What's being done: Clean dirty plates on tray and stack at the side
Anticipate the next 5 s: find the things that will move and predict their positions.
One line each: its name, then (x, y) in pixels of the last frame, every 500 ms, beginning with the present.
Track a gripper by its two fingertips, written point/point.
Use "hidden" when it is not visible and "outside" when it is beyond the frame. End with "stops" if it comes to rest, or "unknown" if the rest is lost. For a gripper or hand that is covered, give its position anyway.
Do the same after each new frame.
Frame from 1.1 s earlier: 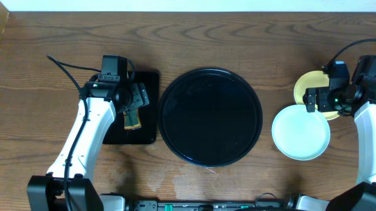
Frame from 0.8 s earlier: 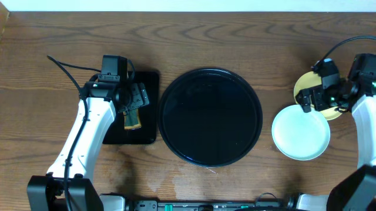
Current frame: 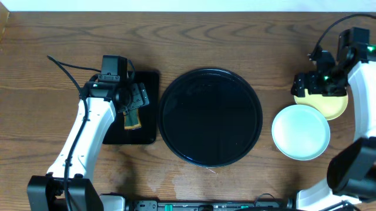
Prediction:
light blue plate: (301, 132) (301, 132) (301, 132) (295, 121) (293, 109) (310, 97) (324, 93) (326, 91) stops
robot's right gripper: (293, 92)/(321, 92) (315, 109)/(325, 109) (316, 109)/(331, 110) (316, 115)/(316, 115) (317, 109)/(317, 109) (333, 110)/(333, 110) (340, 110)/(348, 120) (321, 93)/(329, 99) (241, 97)/(258, 94) (225, 102)/(249, 93) (225, 101)/(250, 93)

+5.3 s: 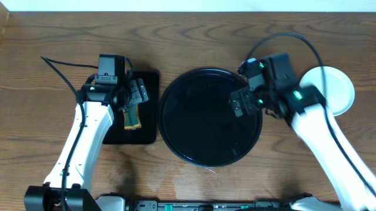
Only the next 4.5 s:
robot's left gripper: (118, 99)/(142, 91) (118, 99)/(142, 91) (118, 99)/(142, 91) (118, 99)/(142, 91) (118, 99)/(142, 91) (97, 97)/(124, 90) (89, 118)/(113, 110) (96, 124)/(120, 116) stops
robot's right gripper: (228, 100)/(254, 88) (259, 113)/(292, 104) (269, 120)/(302, 115) (267, 123)/(298, 118) stops

